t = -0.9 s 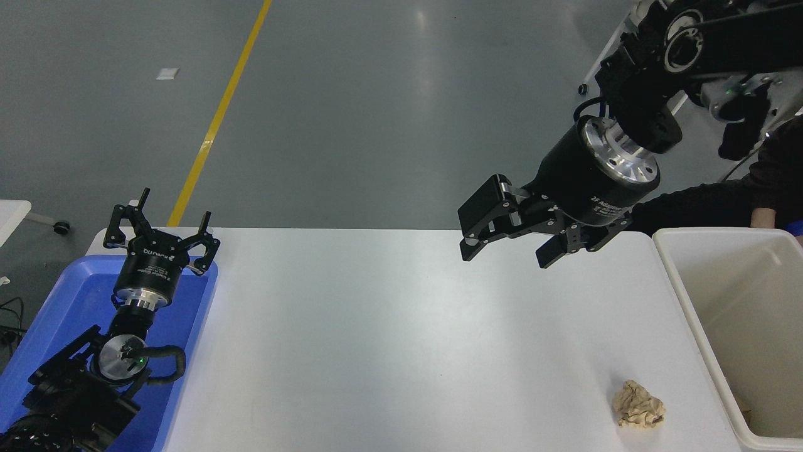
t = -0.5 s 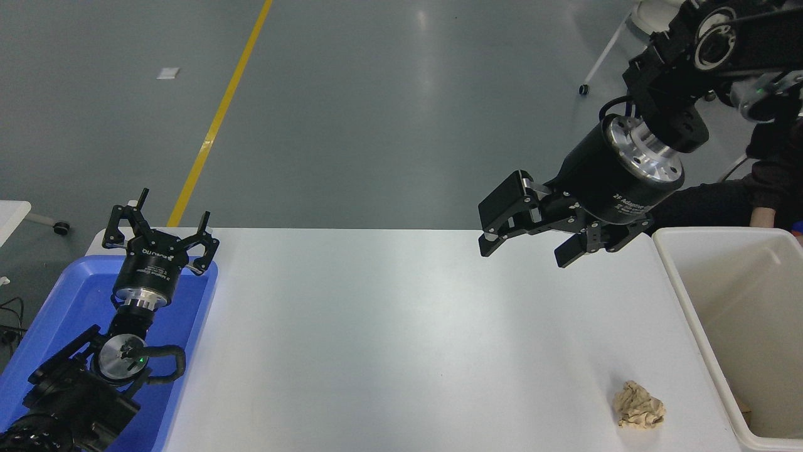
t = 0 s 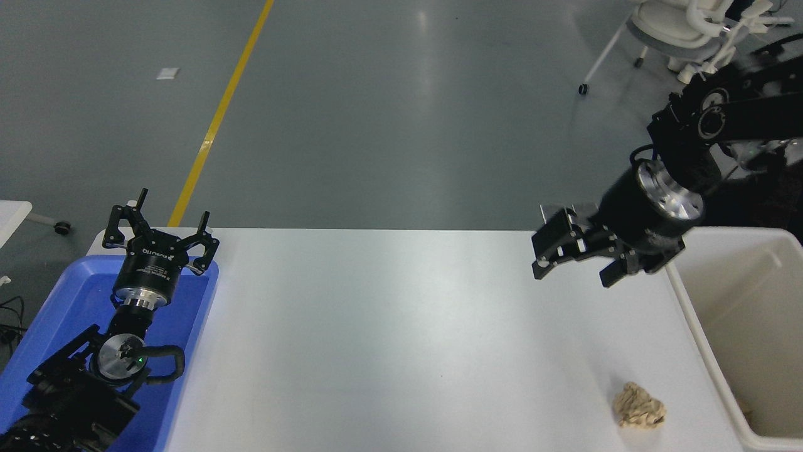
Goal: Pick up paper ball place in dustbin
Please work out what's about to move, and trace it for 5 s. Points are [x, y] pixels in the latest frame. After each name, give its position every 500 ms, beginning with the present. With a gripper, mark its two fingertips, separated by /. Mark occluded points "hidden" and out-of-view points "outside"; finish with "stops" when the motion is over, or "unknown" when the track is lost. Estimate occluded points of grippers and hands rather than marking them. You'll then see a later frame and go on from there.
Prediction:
crumpled brown paper ball: [639, 406] [639, 406] [639, 406] [639, 406] [625, 410] [621, 401] [659, 326] [706, 253] hidden hidden [765, 318]
robot's right gripper: [538, 268]/[600, 275] [646, 346]/[704, 353] [639, 382]/[692, 393] [626, 392]/[677, 404] [611, 400]/[637, 409] [623, 403]/[623, 403] [664, 314]/[664, 314] [713, 235]/[713, 235] outside outside [782, 306]/[782, 306]

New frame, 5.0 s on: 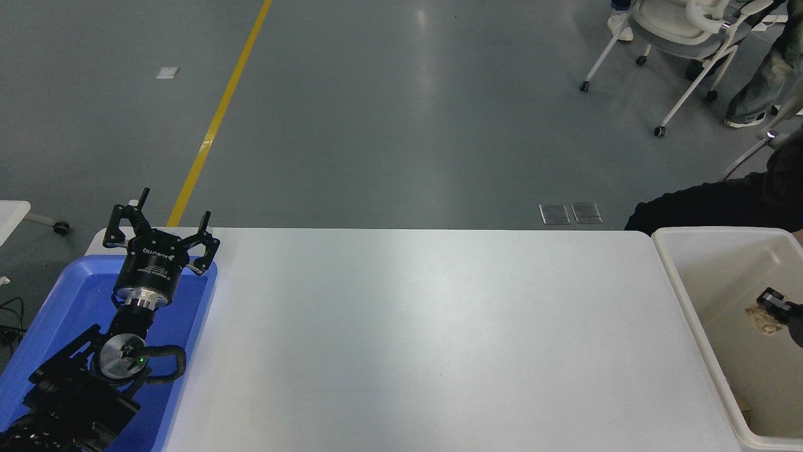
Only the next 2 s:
crumpled brown paper ball: [765, 318] [749, 331] hidden hidden hidden
robot's right gripper: [780, 310]/[780, 310] [745, 311]/[791, 347] [748, 285]/[798, 318] [639, 244]/[693, 261] [518, 270]/[583, 267]

